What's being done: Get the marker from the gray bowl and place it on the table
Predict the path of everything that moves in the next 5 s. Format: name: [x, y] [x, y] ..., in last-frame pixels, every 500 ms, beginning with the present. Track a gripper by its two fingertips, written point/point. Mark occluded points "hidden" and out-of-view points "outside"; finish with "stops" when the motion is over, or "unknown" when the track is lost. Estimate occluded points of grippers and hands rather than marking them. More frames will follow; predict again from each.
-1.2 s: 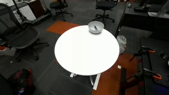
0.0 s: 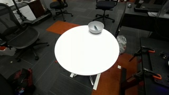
gripper: [136, 4]/[137, 7] [123, 4]/[120, 6] [111, 9]/[105, 10] [106, 15]/[99, 17] [103, 21]/[97, 23] [100, 24]/[93, 25] [99, 26]/[92, 27] [99, 26]/[92, 27] [99, 27]/[93, 28] [97, 28]/[95, 29] [97, 28]/[96, 28]

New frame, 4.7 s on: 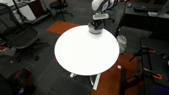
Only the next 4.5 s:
green marker: [96, 28] [96, 26] [96, 21] [95, 20] [93, 24] [91, 31] [90, 36] [89, 41] [88, 44] [88, 44]
gripper: [97, 28]/[96, 29] [97, 26]/[95, 26] [96, 19]/[94, 19] [93, 17]/[92, 18] [91, 23]/[90, 24] [89, 31]/[88, 32] [88, 36]/[87, 37] [87, 40]/[87, 41] [86, 36]/[84, 41] [85, 29]/[83, 36]

